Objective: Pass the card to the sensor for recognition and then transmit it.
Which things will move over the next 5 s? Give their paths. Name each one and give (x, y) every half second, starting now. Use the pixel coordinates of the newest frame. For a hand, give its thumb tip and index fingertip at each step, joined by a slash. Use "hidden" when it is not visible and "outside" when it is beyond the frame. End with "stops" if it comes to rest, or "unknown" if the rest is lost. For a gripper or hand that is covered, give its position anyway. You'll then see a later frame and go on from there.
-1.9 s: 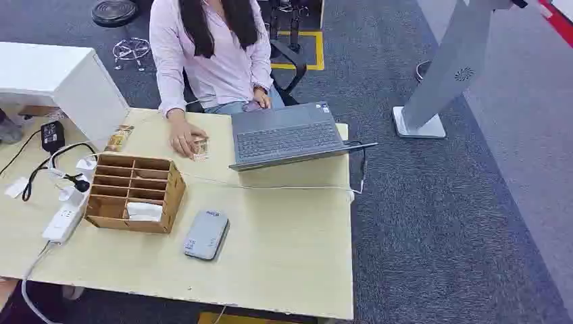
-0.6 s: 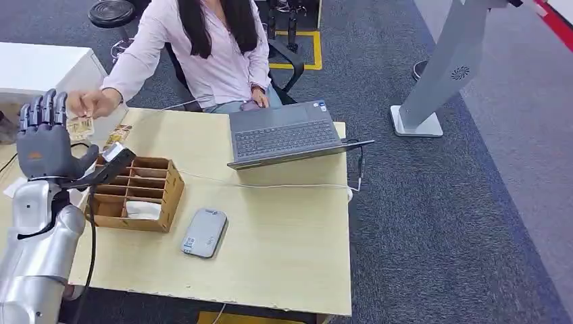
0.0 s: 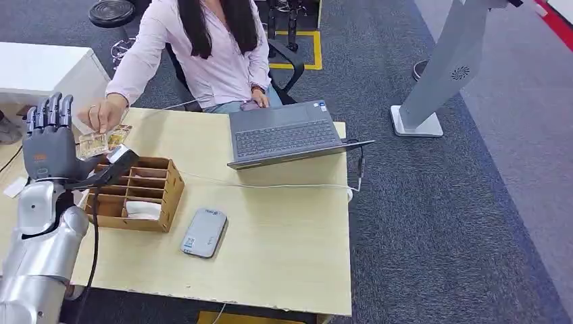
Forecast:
small printed card: (92, 144) (89, 139) (95, 138) (140, 150) (185, 162) (212, 179) (213, 204) (213, 228) (210, 228) (204, 222) (186, 190)
robot hand: (101, 157)/(69, 96) (92, 144)/(81, 116) (95, 141)/(89, 131) (140, 153)/(138, 143) (185, 165)/(186, 156) (212, 182)/(216, 173) (213, 205)/(216, 195) (214, 227)/(216, 218) (210, 228)/(212, 218) (205, 223)/(207, 214) (188, 193)/(189, 185)
human hand on the left: (104, 130)/(96, 131) (114, 128)/(106, 131) (156, 127)/(150, 135) (178, 132)/(172, 138) (200, 137)/(194, 141) (213, 140)/(207, 143) stops

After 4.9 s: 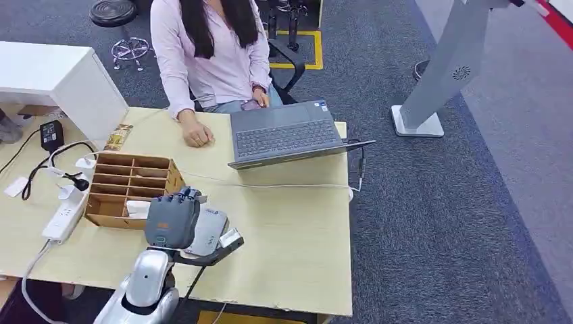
small printed card: (194, 199) (155, 155) (172, 147) (190, 138) (196, 140) (195, 148) stops
robot hand: (196, 201)/(197, 193) (157, 158)/(158, 150) (144, 159)/(133, 134) (132, 160)/(108, 118) (137, 181)/(111, 131) (152, 216)/(133, 164) (152, 223)/(136, 171) (151, 231)/(139, 179) (149, 234)/(138, 183) (146, 234)/(133, 183) (142, 231)/(130, 186)
human hand on the left: (213, 139)/(207, 143) (196, 133)/(199, 140) (194, 133)/(196, 140) (192, 133)/(194, 140) (193, 136)/(192, 145) (196, 141)/(192, 151) (202, 141)/(196, 154) (209, 141)/(200, 157) stops

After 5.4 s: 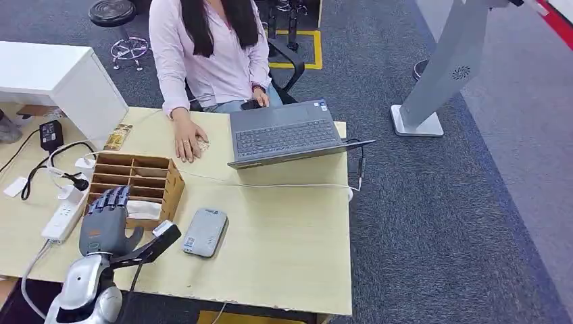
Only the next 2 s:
small printed card: hidden hidden (130, 214) (119, 190) (113, 175)
robot hand: (140, 228)/(127, 188) (131, 215)/(132, 207) (125, 212)/(124, 202) (114, 189)/(113, 179) (107, 175)/(107, 166)
human hand on the left: (208, 141)/(200, 157) (207, 141)/(200, 157) (207, 141)/(200, 157) (198, 136)/(194, 153) (193, 133)/(191, 151)

